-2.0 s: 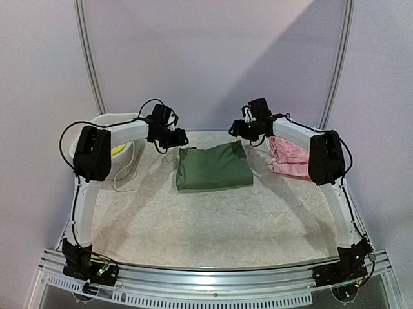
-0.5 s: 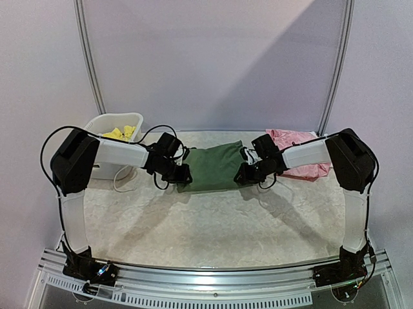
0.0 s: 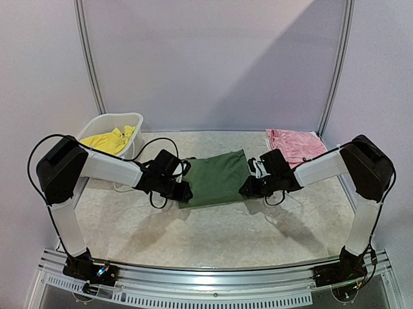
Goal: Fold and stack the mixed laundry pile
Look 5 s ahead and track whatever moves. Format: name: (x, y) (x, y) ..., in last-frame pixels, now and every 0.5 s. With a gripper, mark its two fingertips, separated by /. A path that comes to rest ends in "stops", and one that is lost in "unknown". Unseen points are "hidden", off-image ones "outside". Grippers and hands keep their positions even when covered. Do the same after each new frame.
green folded garment: (216, 182) (217, 203) (217, 204) (218, 200) (216, 196) (216, 196) stops
robot's left gripper: (188, 197)/(192, 197) (177, 204)/(183, 206) (182, 189)/(187, 190) (182, 181)/(186, 182) (186, 178)/(189, 179) (185, 178)/(188, 179) (184, 178)/(188, 178) (175, 175)/(181, 176) (169, 164)/(187, 172) (174, 164)/(196, 178) (234, 195)/(242, 213)
robot's right gripper: (240, 193)/(244, 194) (240, 213)/(249, 213) (236, 187)/(244, 187) (242, 181)/(248, 181) (238, 179)/(245, 179) (236, 171)/(241, 171) (240, 176)/(246, 176) (244, 175)/(253, 176) (250, 174)/(265, 175) (261, 185)/(281, 189) (272, 188)/(291, 197)

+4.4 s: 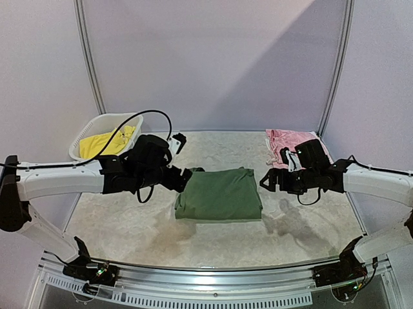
robot's left gripper: (169, 162)/(192, 175) (229, 190)/(237, 208) (251, 208)/(255, 225) (256, 210)/(258, 221) (255, 216)/(255, 216) (255, 217)/(255, 217) (252, 214)/(252, 214) (250, 214)/(250, 214) (251, 213)/(251, 213) (254, 206)/(254, 206) (256, 208)/(257, 211)
robot's right gripper: (260, 184)/(280, 187) (269, 189)/(288, 197) (283, 188)/(301, 198) (286, 188)/(304, 199) (288, 191)/(307, 201) (285, 192)/(303, 202) (272, 191)/(289, 203) (251, 191)/(266, 203) (246, 191)/(257, 202) (245, 191)/(254, 202) (247, 197)/(250, 201)

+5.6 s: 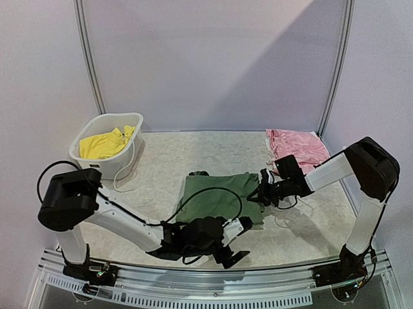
green folded garment: (222, 200) (229, 195) (236, 189) (243, 179) (248, 163) (256, 148) (273, 143) (284, 137) (293, 140) (296, 145) (296, 147)
robot's left gripper: (235, 228)/(249, 252) (201, 223)/(220, 246) (190, 220)/(211, 241) (183, 223)/(203, 244) (178, 226)/(198, 246) (179, 229)/(199, 248) (184, 232)/(202, 252) (187, 234)/(204, 253) (188, 236)/(205, 256) (190, 236)/(207, 256) (193, 237)/(209, 256)
robot's right gripper: (248, 199)/(249, 200) (252, 192)/(253, 192) (258, 181)/(259, 181) (263, 166)/(264, 165) (263, 146)/(265, 146) (270, 126)/(271, 126) (289, 125)/(290, 125) (302, 118)/(303, 118) (316, 128)/(317, 128) (319, 137)/(321, 137) (315, 129)/(332, 132)

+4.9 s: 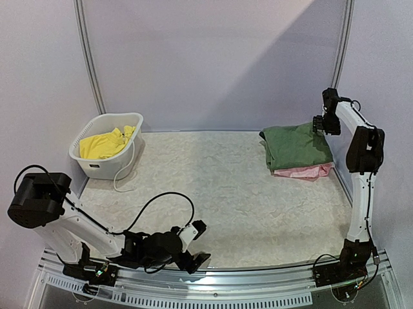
robot's left gripper: (193, 237)/(210, 256) (193, 236)/(210, 255) (193, 234)/(211, 252) (194, 236)/(213, 254) (185, 231)/(205, 249) (175, 227)/(196, 245) (172, 228)/(193, 244) (175, 226)/(197, 243) (175, 222)/(198, 240) (167, 207)/(192, 226) (144, 177)/(171, 190)
robot's right gripper: (316, 130)/(332, 133) (304, 113)/(311, 116) (312, 129)/(317, 131) (313, 125)/(319, 129) (301, 106)/(309, 110) (269, 121)/(275, 123) (270, 131)/(275, 132) (271, 127)/(276, 129) (263, 115)/(270, 118) (249, 137)/(260, 138) (250, 163)/(270, 163)

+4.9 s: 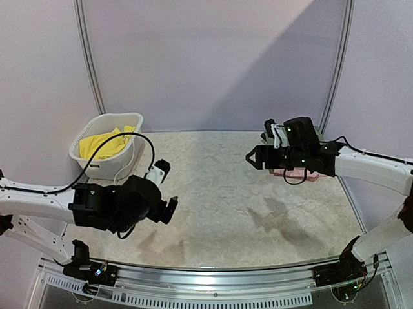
yellow drawstring shorts: (107, 144) (107, 144) (107, 144) (107, 144) (107, 144) (107, 144) (108, 142) (113, 129) (126, 112) (163, 145) (202, 203)
robot's left gripper: (150, 183)/(176, 199) (129, 157)/(157, 165) (112, 140)/(137, 140) (102, 134)/(121, 128) (117, 130)/(129, 123) (125, 134)/(130, 131) (124, 131)/(124, 131) (115, 100)/(115, 100) (131, 84)/(131, 84) (185, 107)/(185, 107) (235, 212)/(250, 225)
robot's right gripper: (247, 157)/(265, 158) (262, 176)/(284, 177) (272, 181)/(292, 182) (272, 186)/(292, 189) (278, 190)/(298, 194) (282, 193)/(301, 197) (283, 195)/(303, 199) (282, 196)/(302, 200) (281, 189)/(301, 192) (293, 177)/(314, 181) (306, 173)/(326, 180)

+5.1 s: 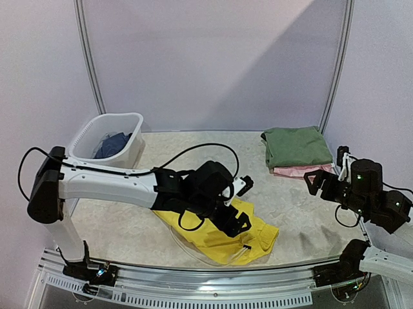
robot's left gripper: (231, 211)/(250, 226) (190, 187)/(214, 202) (141, 192)/(164, 199) (132, 196)/(153, 199) (138, 199)/(155, 199) (139, 195)/(153, 194) (128, 193)/(137, 188) (134, 190)/(140, 186) (136, 182)/(136, 182) (131, 177)/(131, 177) (131, 178)/(131, 178)
robot's right gripper: (304, 175)/(325, 181) (282, 185)/(304, 189) (262, 196)/(283, 199) (255, 198)/(275, 202) (252, 200)/(272, 204) (248, 202)/(267, 206) (243, 203)/(262, 207) (243, 204)/(262, 208) (243, 204)/(261, 208) (240, 202)/(254, 204) (239, 203)/(250, 205)

